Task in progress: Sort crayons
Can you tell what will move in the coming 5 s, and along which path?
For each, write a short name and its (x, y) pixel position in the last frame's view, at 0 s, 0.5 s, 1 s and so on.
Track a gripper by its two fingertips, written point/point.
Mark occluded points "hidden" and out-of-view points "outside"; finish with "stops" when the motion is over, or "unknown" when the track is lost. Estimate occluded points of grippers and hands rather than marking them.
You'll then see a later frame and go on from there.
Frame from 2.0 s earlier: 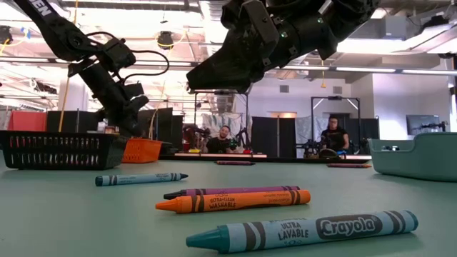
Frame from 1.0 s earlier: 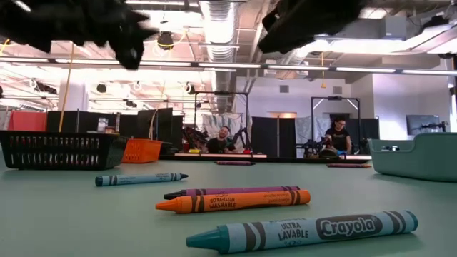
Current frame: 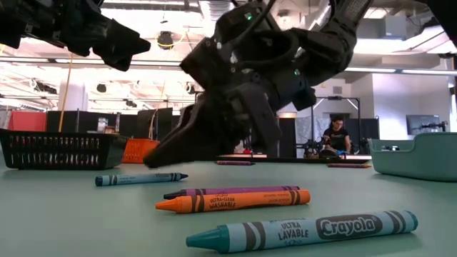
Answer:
blue crayon: (141, 179) (149, 177) (197, 159) (307, 116) (397, 88) (406, 123) hidden hidden hidden hidden hidden
robot's left gripper: (149, 44)/(140, 37) (149, 44)/(140, 37) (146, 53)/(137, 46) (145, 58)/(136, 51) (146, 58)/(138, 52) (146, 60)/(138, 53) (146, 60)/(138, 53) (146, 60)/(138, 53) (144, 68)/(136, 61) (145, 65)/(137, 58) (143, 70)/(135, 63)
robot's right gripper: (150, 165)/(148, 163) (174, 198)/(171, 196) (203, 159)/(202, 159) (324, 74)/(324, 74) (416, 80)/(417, 80) (441, 110)/(443, 109) (423, 121)/(428, 119) (353, 113)/(355, 112) (343, 91)/(340, 96) outside/(449, 78) outside

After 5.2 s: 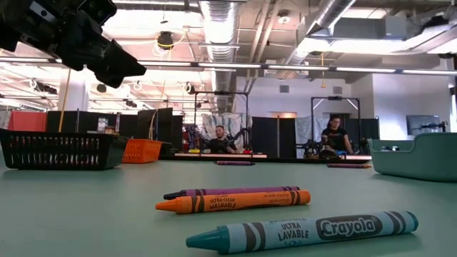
purple crayon: (232, 193) (232, 193) (232, 193) (232, 193) (232, 193) (225, 193) (217, 193) stops
robot's left gripper: (144, 69)/(136, 62) (145, 69)/(138, 63) (145, 69)/(138, 63) (146, 70)/(139, 64) (146, 70)/(139, 64) (146, 71)/(139, 65) (146, 71)/(139, 65) (147, 72)/(140, 66) (145, 77)/(138, 72) stops
robot's right gripper: outside outside outside outside outside outside outside (383, 104)/(383, 104) (395, 123)/(398, 123) (431, 101)/(427, 107) outside

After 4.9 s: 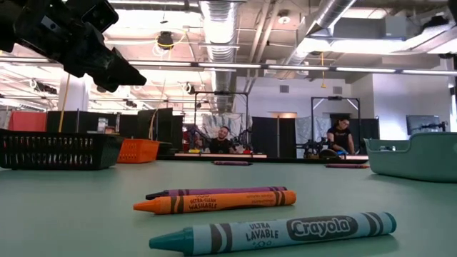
red-orange crayon: hidden hidden hidden hidden hidden (308, 7) (207, 6) (188, 10) stops
robot's left gripper: (144, 79)/(138, 74) (145, 80)/(139, 75) (144, 81)/(139, 75) (147, 79)/(142, 73) (147, 79)/(142, 74) (168, 43)/(161, 36) outside (185, 3)/outside outside outside outside
robot's right gripper: outside outside outside outside outside outside outside (185, 3)/(185, 3) stops

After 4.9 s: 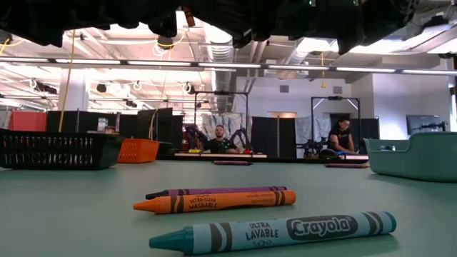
red-orange crayon: (187, 10) (174, 41) (145, 102) (131, 134) hidden hidden hidden hidden hidden hidden hidden
purple crayon: (217, 193) (217, 193) (217, 193) (217, 193) (217, 193) (217, 193) (217, 193) (217, 193) (217, 193) (220, 160) (232, 76)
robot's left gripper: outside (195, 15)/(194, 14) (146, 110)/(146, 110) (132, 131)/(136, 130) (143, 111)/(147, 107) (118, 54)/(113, 42) outside (65, 32)/(26, 19) (115, 41)/(90, 32) (116, 34)/(89, 25) outside
robot's right gripper: (184, 3)/(184, 4) (206, 29)/(204, 34) (217, 33)/(215, 39) (213, 34)/(212, 39) (217, 45)/(216, 50) (218, 48)/(217, 53) (226, 56)/(224, 62) (276, 132)/(263, 133) (273, 191)/(262, 189) (284, 216)/(279, 213) (243, 90)/(242, 90)

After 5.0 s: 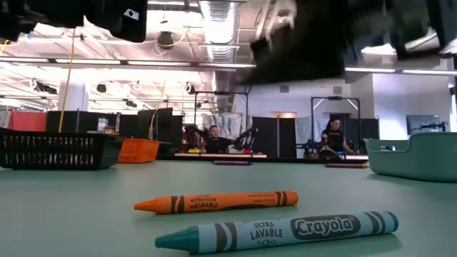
purple crayon: (232, 76) hidden hidden hidden hidden (174, 4) (133, 56) hidden hidden hidden hidden
robot's left gripper: outside outside outside outside outside outside (121, 76)/(121, 75) (81, 131)/(80, 131) (84, 128)/(80, 128) (127, 98)/(124, 98) (120, 100)/(114, 100)
robot's right gripper: (243, 90)/(242, 90) outside outside outside outside outside (214, 45)/(215, 52) (211, 50)/(212, 56) (214, 61)/(216, 67) (262, 129)/(265, 129) (242, 147)/(245, 148)

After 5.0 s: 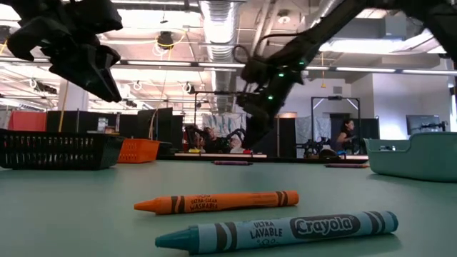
robot's left gripper: (120, 100)/(114, 100) (120, 99)/(114, 99) (120, 99)/(114, 99) (121, 99)/(115, 99) (127, 93)/(121, 93) (130, 90)/(125, 89) stops
robot's right gripper: (242, 147)/(245, 148) (237, 159)/(239, 160) (249, 164)/(251, 165) (247, 162)/(248, 162) (244, 162)/(246, 161) (239, 160)/(243, 160) (235, 163)/(237, 162) (226, 140)/(227, 142) (241, 168)/(242, 168) (238, 154)/(238, 155) (238, 167)/(238, 166)

